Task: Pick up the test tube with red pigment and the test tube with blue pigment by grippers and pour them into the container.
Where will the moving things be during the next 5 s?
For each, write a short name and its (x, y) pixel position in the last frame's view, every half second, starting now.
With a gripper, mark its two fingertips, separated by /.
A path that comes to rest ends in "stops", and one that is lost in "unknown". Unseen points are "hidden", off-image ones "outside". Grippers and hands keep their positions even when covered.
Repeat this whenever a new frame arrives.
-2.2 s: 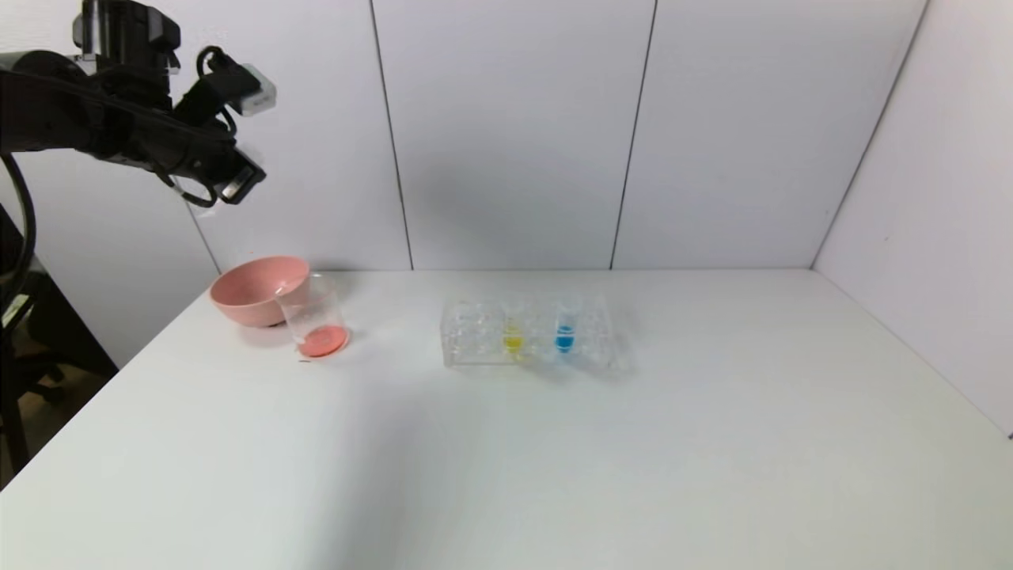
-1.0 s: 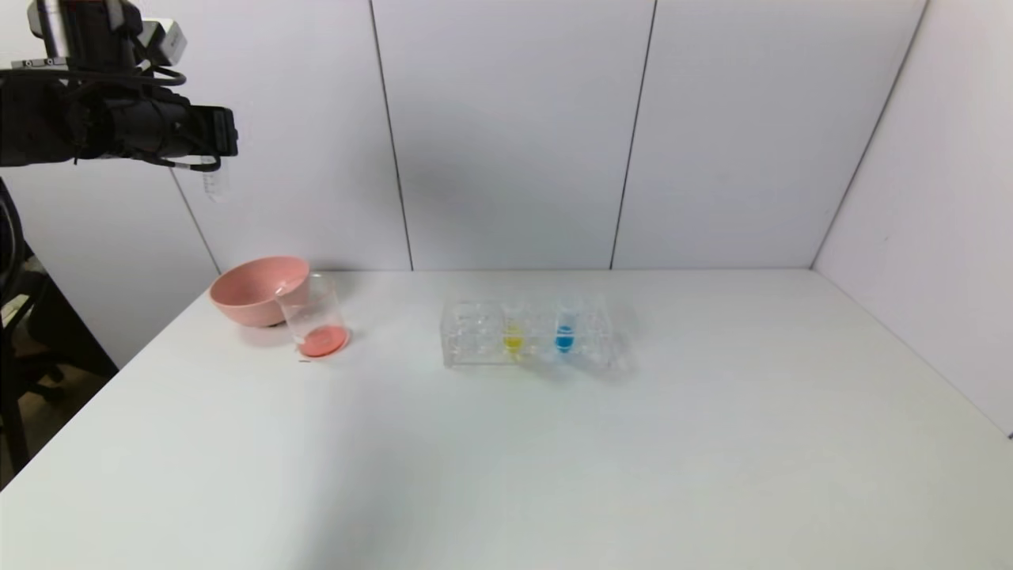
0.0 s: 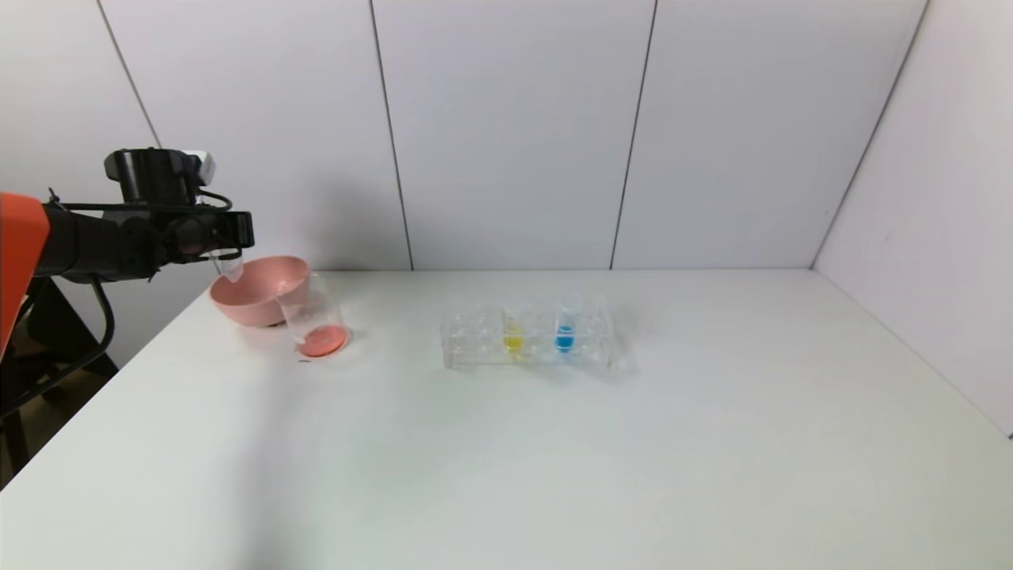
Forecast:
empty clear test tube: (223, 247) (254, 275) (271, 293) (268, 297) (266, 299) hidden hidden hidden hidden hidden (266, 299)
robot's left gripper: (225, 224)/(241, 224) (227, 242)/(243, 242) (212, 244)/(260, 242) (211, 224)/(275, 223) (219, 201)/(288, 202) (234, 209)/(308, 213) (281, 222)/(351, 233) (331, 242)/(397, 264) (370, 265)/(434, 293) (433, 279)/(497, 315) (496, 308)/(561, 347)

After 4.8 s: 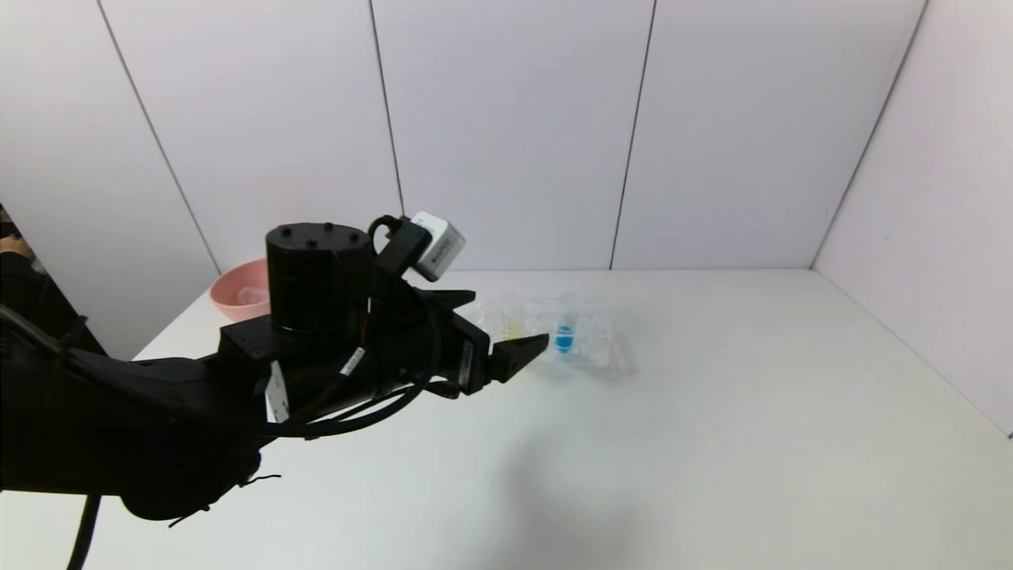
robot's left gripper: (470, 299)/(536, 336) (522, 316)/(589, 354) (537, 315)/(602, 348) (548, 304)/(614, 330) (547, 304)/(612, 327) (550, 303)/(615, 324) (554, 304)/(613, 323) (573, 310)/(589, 315) (574, 311)/(589, 316) (574, 304)/(589, 308) (576, 284)/(592, 288)

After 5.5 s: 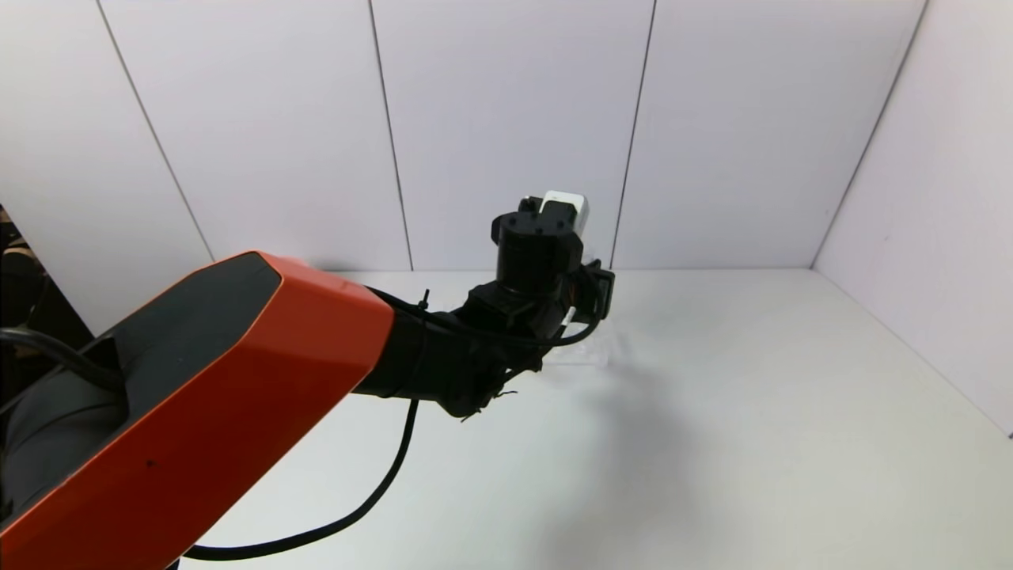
test tube with blue pigment: hidden hidden (543, 233) (468, 195) (364, 179) (287, 183) (245, 200) (237, 212) (232, 223) stops
robot's left gripper: (579, 261)/(595, 265) (573, 249)/(589, 253) (548, 207)/(567, 211) (476, 173)/(495, 176) (360, 151)/(379, 153) (267, 151)/(286, 152) (233, 179)/(251, 180) (220, 196)/(238, 196) (220, 205)/(237, 205) (225, 199)/(242, 200) (235, 199)/(251, 202)

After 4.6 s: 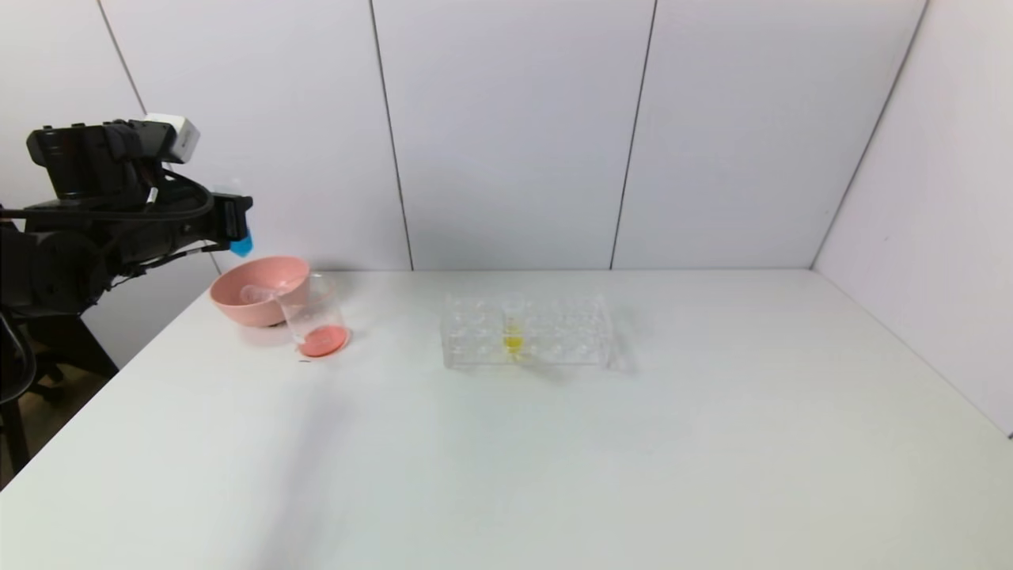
test tube with blue pigment: (236, 218) (240, 221) (245, 222) (246, 233) (241, 225) (237, 226) (238, 230) (242, 232) (245, 235) (241, 234) (237, 240)
robot's left gripper: (227, 199)/(244, 201) (236, 201)/(252, 206) (245, 205)/(259, 210) (249, 212)/(262, 218) (247, 207)/(259, 215) (248, 206)/(257, 217) (243, 212)/(250, 224) (252, 216)/(258, 227) (256, 220)/(261, 232) (250, 218)/(255, 230) (247, 229)/(250, 242)

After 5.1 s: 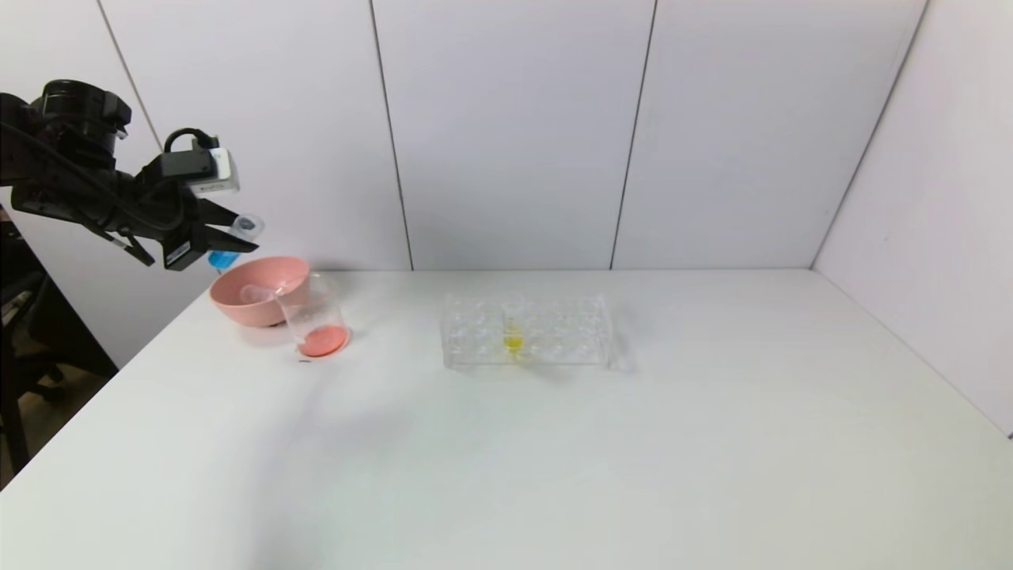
test tube with blue pigment: (236, 242) (231, 245) (230, 249) (230, 253) (230, 255) (228, 265) (230, 269) (227, 274) stops
robot's left gripper: (247, 229)/(250, 243) (244, 232)/(245, 247) (247, 236)/(248, 251) (244, 242)/(245, 257) (242, 245)/(243, 259) (243, 254)/(243, 268) (245, 259)/(245, 273) (243, 263)/(243, 278) (244, 267)/(244, 281) stops

